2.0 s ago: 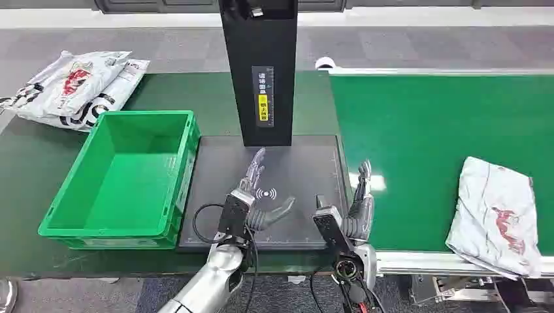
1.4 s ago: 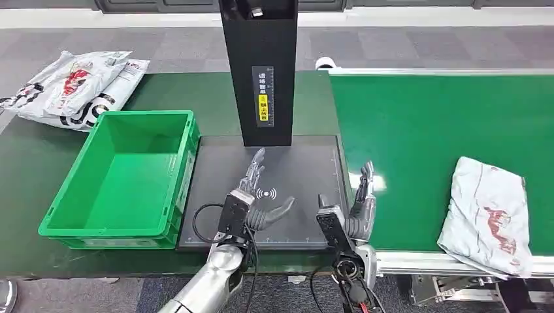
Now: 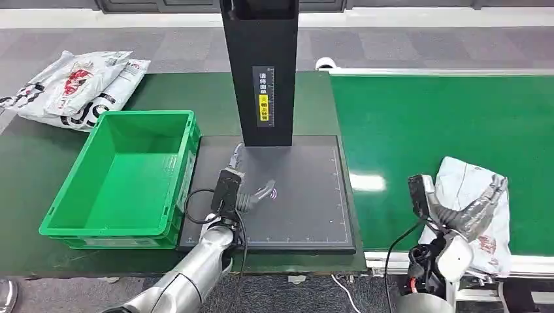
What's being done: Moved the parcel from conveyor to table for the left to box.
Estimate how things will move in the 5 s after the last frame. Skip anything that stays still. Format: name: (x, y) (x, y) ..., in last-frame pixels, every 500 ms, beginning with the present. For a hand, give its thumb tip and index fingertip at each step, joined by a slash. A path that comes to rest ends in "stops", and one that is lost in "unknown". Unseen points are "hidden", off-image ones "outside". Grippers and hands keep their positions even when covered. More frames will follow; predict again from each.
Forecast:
white mailer bag with red print: (470, 216) (463, 217) (453, 212) (440, 196) (403, 143) (352, 109) (301, 145) (270, 168) (270, 172) (270, 176) (271, 183)
white mailer bag with red print: hidden hidden hidden hidden hidden hidden hidden (551, 181) (550, 187) (549, 193) (548, 199)
left robot hand: (273, 182)/(241, 144) (261, 180)/(229, 143) (254, 179)/(222, 143) (247, 179)/(214, 143) (242, 173)/(208, 137) (237, 165)/(202, 128) (232, 160)/(195, 123) (233, 160)/(197, 122) (244, 170)/(211, 128) (256, 180)/(226, 134) (277, 199)/(268, 167)
right robot hand: (428, 183)/(505, 178) (428, 219)/(474, 205) (421, 229)/(447, 220) (419, 216)/(441, 207) (392, 174)/(412, 165) (346, 151)/(366, 139) (297, 182)/(312, 167) (283, 194)/(292, 176) (322, 179)/(320, 156) (361, 163)/(348, 136) (390, 157)/(369, 129)

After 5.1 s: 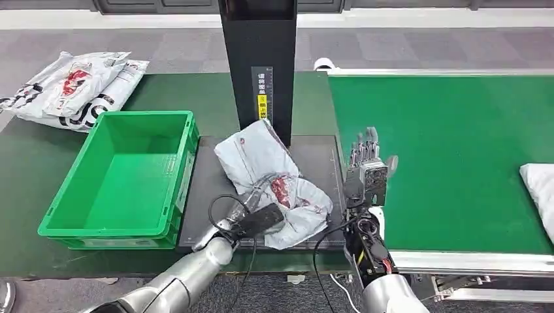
white mailer bag with red print: (272, 184) (272, 190) (249, 160) (189, 101) (127, 141) (117, 164) stops
white mailer bag with red print: (548, 200) (547, 206) (546, 209) (543, 212) (539, 214) (535, 217) (531, 218) (528, 218) (523, 219) (519, 220) (515, 220)
left robot hand: (282, 203)/(278, 176) (279, 198)/(272, 186) (259, 173)/(243, 161) (201, 103)/(189, 96) (148, 136)/(132, 130) (136, 157)/(116, 149) (156, 154)/(140, 141) (181, 147)/(173, 128) (205, 145)/(199, 122) (234, 155)/(215, 125) (256, 166)/(230, 129)
right robot hand: (396, 156)/(373, 128) (389, 155)/(366, 127) (382, 161)/(361, 136) (386, 170)/(367, 146) (390, 171)/(371, 148) (391, 172)/(372, 149) (396, 176)/(403, 155) (403, 181)/(442, 162) (408, 187)/(469, 169) (428, 201)/(488, 187) (459, 226)/(513, 216)

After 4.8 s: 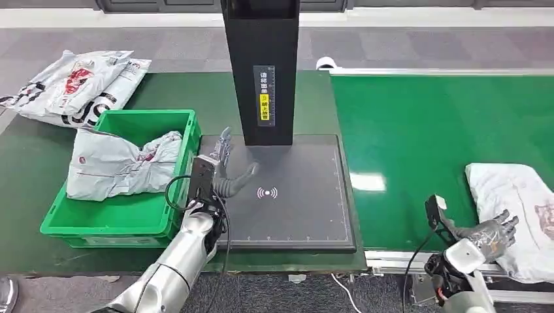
white mailer bag with red print: (517, 220) (512, 220) (508, 220) (497, 220) (474, 195) (382, 164) (334, 158) (276, 183) (275, 187) (271, 201) (272, 202)
left robot hand: (256, 164)/(229, 128) (257, 170)/(230, 132) (257, 174)/(230, 135) (256, 174)/(228, 136) (251, 173)/(221, 135) (246, 169)/(214, 132) (241, 168)/(209, 131) (233, 156)/(197, 118) (231, 152)/(193, 117) (249, 171)/(224, 135) (268, 187)/(263, 160)
right robot hand: (452, 221)/(506, 211) (470, 233)/(523, 223) (484, 243)/(535, 232) (482, 243)/(508, 234) (454, 195)/(475, 186) (382, 157)/(403, 145) (311, 157)/(332, 148) (237, 208)/(243, 180) (251, 204)/(267, 163) (318, 168)/(343, 133) (384, 161)/(381, 121)

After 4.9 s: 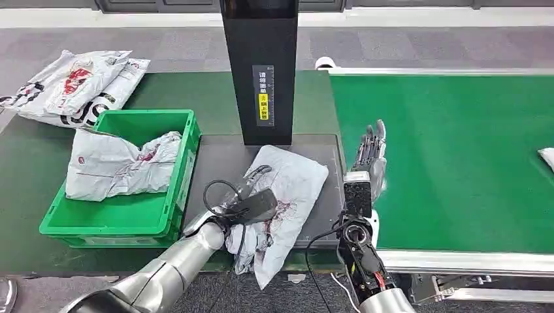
white mailer bag with red print: (277, 209) (251, 171) (225, 134) (159, 112) (119, 137) (120, 162) (123, 168) stops
white mailer bag with red print: (550, 160) (549, 163) (548, 166) (547, 170) (545, 173) (544, 177) (542, 182) (541, 186) (540, 190) (537, 192) (533, 194)
left robot hand: (274, 195)/(270, 168) (244, 154)/(237, 130) (213, 113)/(203, 91) (146, 97)/(130, 79) (116, 120)/(95, 106) (129, 143)/(107, 131) (129, 118)/(105, 104) (158, 119)/(140, 102) (196, 130)/(184, 109) (229, 146)/(209, 116) (248, 159)/(221, 125)
right robot hand: (383, 160)/(381, 120) (387, 164)/(382, 124) (391, 169)/(384, 127) (396, 172)/(390, 132) (403, 179)/(398, 139) (405, 183)/(399, 143) (400, 180)/(395, 141) (405, 174)/(410, 142) (412, 167)/(429, 142) (414, 170)/(459, 153) (420, 181)/(482, 167)

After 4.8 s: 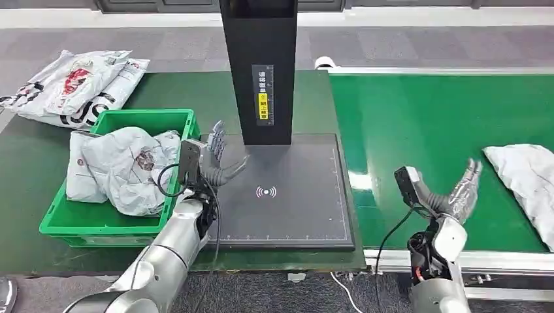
white mailer bag with red print: (535, 194) (531, 195) (526, 196) (522, 196) (517, 197) (511, 197) (506, 197) (502, 197) (497, 197) (491, 197) (486, 197)
left robot hand: (248, 156)/(222, 121) (248, 164)/(221, 130) (248, 172)/(220, 139) (248, 176)/(218, 144) (246, 175)/(215, 143) (244, 175)/(213, 143) stops
right robot hand: (415, 174)/(478, 161) (427, 191)/(488, 176) (439, 208)/(498, 191) (445, 218)/(503, 200) (444, 217)/(500, 200) (443, 217)/(498, 200) (445, 218)/(499, 201) (445, 218)/(499, 201) (444, 223)/(499, 205) stops

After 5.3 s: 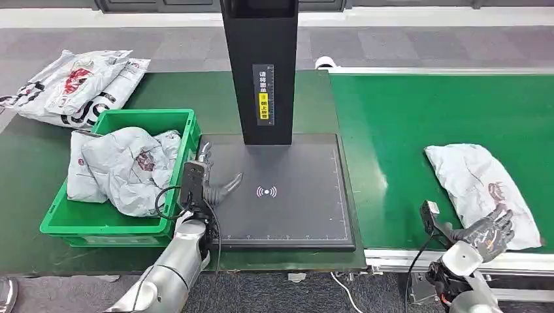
white mailer bag with red print: (482, 197) (476, 197) (469, 198) (464, 199) (452, 198) (445, 166) (361, 146) (298, 140) (286, 161) (300, 169) (303, 171)
left robot hand: (241, 174)/(209, 143) (242, 174)/(210, 143) (242, 174)/(210, 143) (242, 173)/(210, 142) (241, 172)/(209, 142) (238, 172)/(206, 143) (233, 171)/(201, 142) (229, 169)/(196, 140) (227, 165)/(191, 136) (218, 152)/(174, 121) (255, 176)/(226, 133)
right robot hand: (445, 224)/(502, 205) (445, 228)/(496, 210) (445, 232)/(489, 216) (447, 235)/(487, 220) (450, 241)/(475, 233) (439, 200)/(464, 198) (361, 180)/(381, 172) (295, 180)/(311, 166) (271, 209)/(281, 189) (290, 213)/(307, 176) (322, 196)/(340, 154)

